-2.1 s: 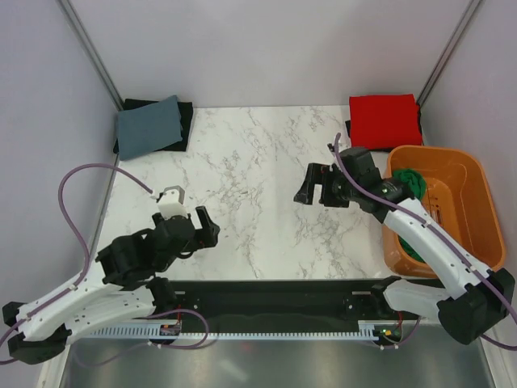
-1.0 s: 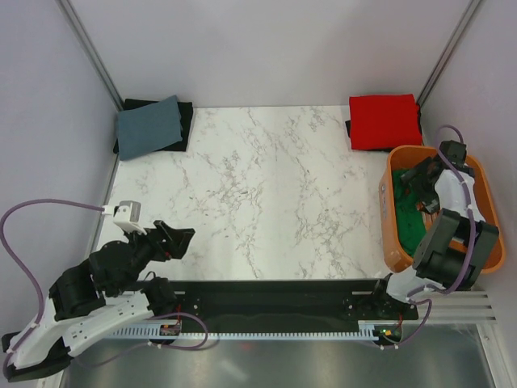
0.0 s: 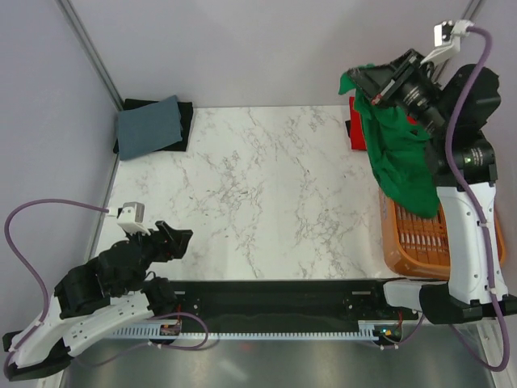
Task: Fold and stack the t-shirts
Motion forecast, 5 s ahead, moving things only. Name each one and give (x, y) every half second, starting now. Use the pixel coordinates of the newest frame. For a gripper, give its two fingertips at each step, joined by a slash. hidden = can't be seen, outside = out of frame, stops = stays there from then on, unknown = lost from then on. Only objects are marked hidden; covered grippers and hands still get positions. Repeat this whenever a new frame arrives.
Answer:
green t-shirt: (399, 150) (326, 136) (212, 160) (226, 186) (246, 210) (246, 210) (246, 210) (247, 211) (250, 214) (262, 215) (278, 211)
robot's left gripper: (170, 231)/(191, 230) (169, 231)/(188, 230) (168, 231)/(187, 229) (166, 231)/(185, 229) (166, 231)/(185, 228) (160, 231)/(178, 227) (154, 231)/(172, 226) (154, 232)/(172, 227) (171, 229)/(190, 226) (214, 261)/(231, 261) (211, 285)/(227, 285)
robot's right gripper: (353, 70)/(353, 70) (280, 63)/(280, 63) (221, 87)/(221, 87) (297, 134)/(301, 138) (276, 185)/(296, 189) (205, 260)/(224, 252) (209, 255)/(221, 249) (225, 253)/(225, 253) (271, 242)/(271, 242) (303, 184)/(303, 184) (361, 160)/(361, 160)

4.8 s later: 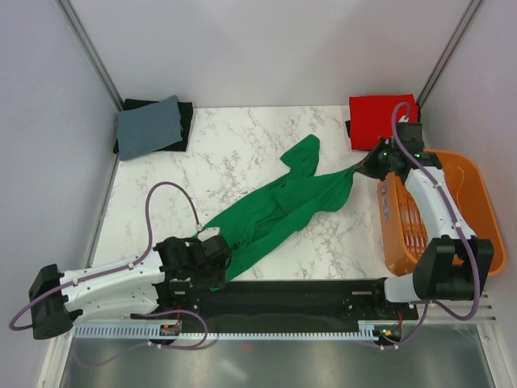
green t-shirt: (275, 212) (283, 209) (285, 208) (285, 208) (285, 208) (316, 180) (312, 197) (321, 227) (303, 227) (272, 214) (250, 205)
robot's left gripper: (209, 285)/(225, 284) (218, 292)/(233, 293) (244, 285)/(260, 289) (231, 280)/(247, 284) (236, 282)/(236, 282) (257, 200)/(257, 200) (142, 154)/(142, 154) (159, 170)/(159, 170) (179, 149)/(179, 149) (180, 137)/(190, 137) (174, 170)/(196, 164)
robot's right gripper: (353, 168)/(353, 168) (357, 167)/(357, 167) (355, 171)/(355, 171) (353, 174)/(353, 174) (354, 177)/(354, 177) (373, 122)/(373, 122) (476, 127)/(476, 127) (509, 150)/(509, 150) (487, 119)/(487, 119) (326, 101)/(337, 107) (302, 137)/(325, 145)

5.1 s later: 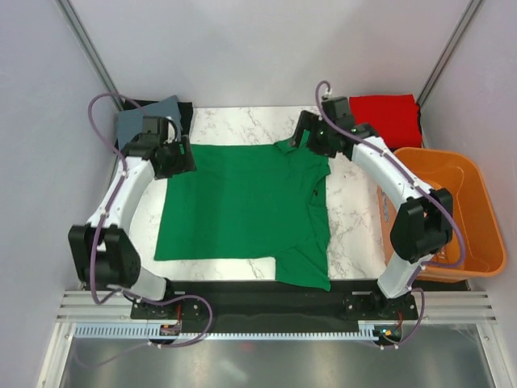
green t-shirt: (250, 205) (250, 205) (250, 204) (251, 203) (251, 203) (252, 203) (254, 203) (258, 204) (260, 203) (263, 196) (264, 185)
robot's left gripper: (173, 175)/(195, 169) (165, 212)/(187, 205) (164, 212)/(183, 204) (165, 212)/(183, 205) (166, 213)/(183, 205) (167, 214)/(184, 207) (166, 213)/(182, 206) (167, 214)/(184, 206) (186, 210)/(202, 202) (194, 184)/(208, 177) (177, 181)/(191, 171)
robot's right gripper: (292, 144)/(315, 152) (280, 145)/(301, 152) (283, 141)/(303, 148) (278, 125)/(296, 136) (275, 105)/(289, 116) (277, 194)/(299, 199) (313, 208)/(338, 213) (322, 199)/(349, 204) (290, 188)/(313, 191) (292, 154)/(313, 160) (296, 152)/(319, 156)

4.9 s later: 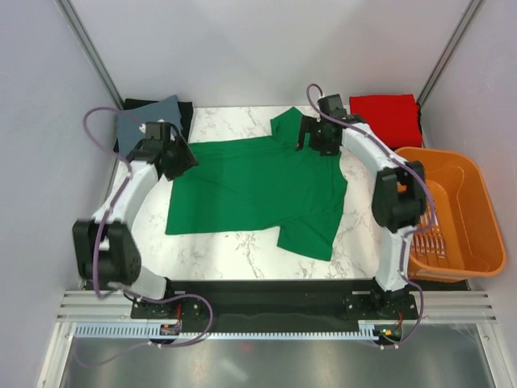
green t-shirt: (264, 185) (264, 185) (264, 185) (264, 185) (264, 185) (266, 190) (262, 180) (263, 175) stops
robot's left gripper: (182, 173)/(196, 164) (166, 231)/(177, 218) (164, 238)/(172, 227) (168, 230)/(168, 230) (174, 223)/(174, 223) (173, 218)/(173, 218) (171, 205)/(171, 205) (172, 192)/(172, 192) (160, 197)/(174, 182) (167, 224)/(180, 209) (172, 223)/(181, 210)
robot's right gripper: (296, 150)/(319, 154) (316, 233)/(340, 240) (319, 247)/(343, 255) (316, 247)/(334, 255) (324, 256)/(324, 256) (332, 247)/(332, 247) (327, 201)/(327, 201) (323, 159)/(323, 159) (329, 164)/(346, 170) (328, 204)/(345, 210) (335, 205)/(351, 209)

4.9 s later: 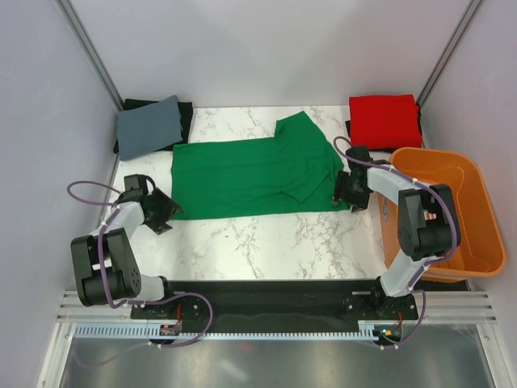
green t-shirt: (263, 175) (262, 166) (265, 169) (268, 211) stops
robot's left gripper: (171, 226)/(181, 212) (177, 202)/(177, 202) (166, 189)/(166, 189) (165, 237)/(178, 214) (158, 218)/(177, 201) (158, 221)/(176, 206) (157, 222)/(176, 207) (155, 193)/(172, 179) (167, 177)/(176, 170) (178, 178)/(186, 172) (180, 176)/(181, 175)
robot's right gripper: (335, 206)/(352, 210) (340, 199)/(340, 199) (349, 196)/(349, 196) (336, 231)/(352, 240) (324, 170)/(343, 179) (309, 134)/(325, 139) (309, 140)/(317, 142) (312, 143)/(312, 143) (312, 142)/(312, 142) (314, 145)/(314, 145) (315, 148)/(315, 148)

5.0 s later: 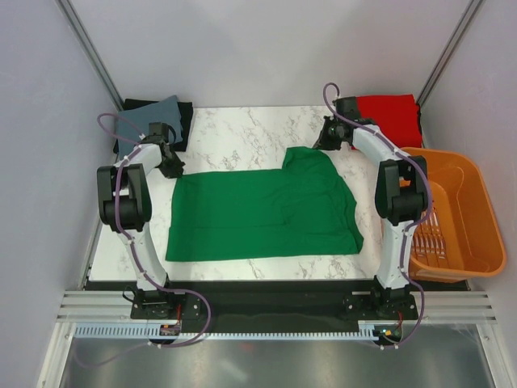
green t-shirt: (268, 212) (268, 211) (266, 224) (266, 227) (266, 227) (256, 219) (261, 205) (265, 199) stops
robot's left gripper: (180, 176)/(181, 175) (177, 173)/(177, 173) (174, 193)/(174, 193) (160, 222)/(180, 208) (190, 211)/(209, 203) (202, 226)/(219, 221) (248, 250)/(264, 245) (268, 235)/(285, 230) (239, 245)/(256, 241) (224, 273)/(240, 268) (224, 278)/(239, 274)
robot's right gripper: (315, 147)/(315, 147) (324, 149)/(324, 149) (337, 179)/(337, 179) (337, 218)/(352, 223) (309, 221)/(325, 228) (299, 198)/(314, 206) (272, 143)/(283, 149) (263, 135)/(274, 141) (279, 136)/(296, 142) (303, 261)/(321, 262) (292, 270)/(306, 272)

